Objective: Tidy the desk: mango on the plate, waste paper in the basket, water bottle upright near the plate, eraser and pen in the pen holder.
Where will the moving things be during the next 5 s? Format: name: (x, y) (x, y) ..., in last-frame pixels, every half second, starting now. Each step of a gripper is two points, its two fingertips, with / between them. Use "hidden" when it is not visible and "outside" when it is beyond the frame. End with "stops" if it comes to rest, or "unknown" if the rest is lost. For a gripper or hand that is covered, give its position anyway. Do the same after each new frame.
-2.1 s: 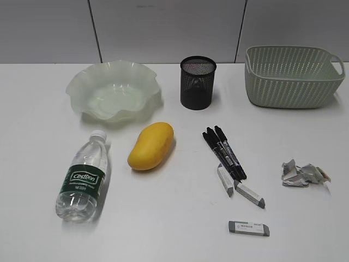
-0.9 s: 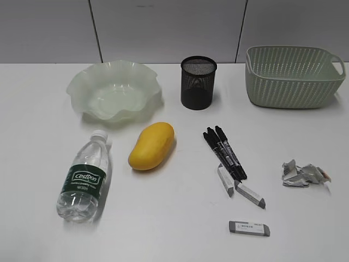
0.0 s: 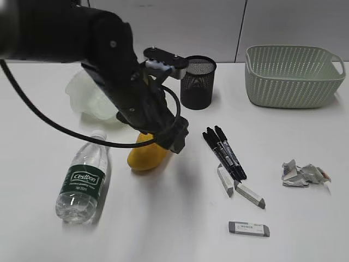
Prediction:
yellow mango: (151, 146) (154, 147) (135, 47) (107, 80) (108, 82) (109, 83) (111, 84) (113, 85) (115, 85) (117, 86) (119, 87)
robot's left gripper: (151, 131)/(178, 147) (140, 143)/(166, 159) (135, 60)/(161, 68) (93, 79)/(119, 83) (85, 65)/(107, 67) outside outside stops
robot's right gripper: outside outside outside outside outside outside outside (323, 133)/(343, 129) (222, 135)/(238, 132) (221, 141)/(234, 138) (219, 132)/(232, 129)

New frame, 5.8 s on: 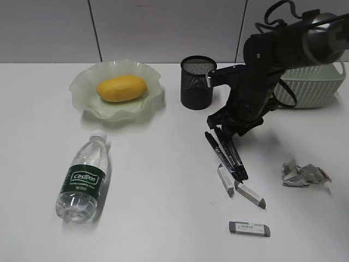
crumpled waste paper: (305, 174) (305, 174) (305, 174) (305, 174) (304, 173) (304, 151) (303, 102) (303, 67) hidden hidden hidden
black marker pen: (234, 153) (237, 138) (240, 123) (236, 142) (234, 151) stops
robot's right gripper: (226, 137)/(238, 134) (228, 137)/(234, 136) (226, 62)/(232, 60) (226, 134)/(238, 130) (263, 160)/(286, 149) (278, 171)/(300, 157) (286, 169)/(287, 168) (303, 37)/(303, 37) (310, 42)/(338, 38) outside outside

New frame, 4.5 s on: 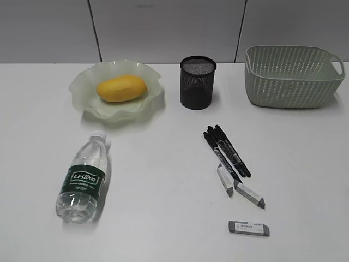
clear water bottle with green label: (84, 178) (84, 178) (84, 178) (84, 178) (84, 178) (81, 159) (78, 134) (77, 118) (82, 126) stops
robot's left gripper: outside outside outside (26, 109)/(57, 114) (38, 110)/(69, 114) (78, 151)/(105, 154) (71, 137)/(92, 139) (67, 101)/(86, 111) (66, 96)/(91, 108) (12, 74)/(41, 82) outside

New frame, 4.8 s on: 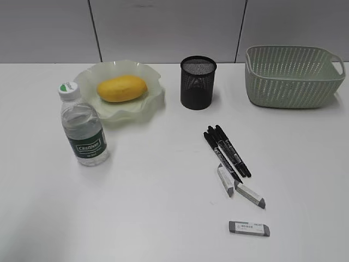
black marker pen: (234, 151) (234, 151) (234, 151) (234, 151) (237, 151) (241, 150) (222, 80) (204, 32) (199, 54) (194, 76) (194, 76)
robot's right gripper: outside outside outside (273, 111)/(294, 107) (226, 136)/(241, 133) (226, 141)/(237, 136) (225, 53)/(230, 52) (198, 25)/(202, 24) (192, 44)/(213, 38) (314, 136)/(339, 126) outside

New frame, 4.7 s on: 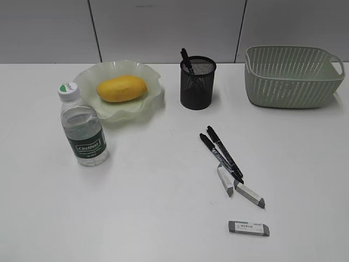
black marker pen: (221, 158) (221, 158) (221, 158) (221, 158) (221, 158) (221, 158) (221, 158) (223, 158) (221, 157) (230, 95) (219, 34)
grey and white eraser: (225, 180) (225, 180) (225, 180) (225, 180) (225, 180) (225, 180) (225, 180) (225, 180) (209, 180) (199, 181) (199, 181)
robot's left gripper: outside outside outside outside (197, 131)/(214, 137) (199, 139)/(217, 138) (196, 140)/(212, 137) (208, 143)/(220, 141) (212, 143)/(216, 143) (218, 96)/(222, 96) (219, 1)/(223, 2)

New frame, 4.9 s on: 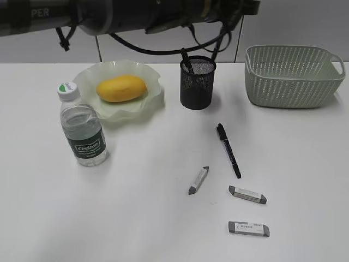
black marker pen: (224, 31) (205, 43) (197, 60) (199, 69) (200, 76) stops
robot's left gripper: (231, 2)/(235, 3) (220, 10)/(223, 12) (222, 18)/(225, 20) (219, 24)/(227, 29) (195, 6)/(206, 11) (101, 8)/(114, 12) outside outside stops
robot's right gripper: outside outside outside outside outside outside outside outside outside (321, 128)/(344, 123) (221, 130)/(239, 127)

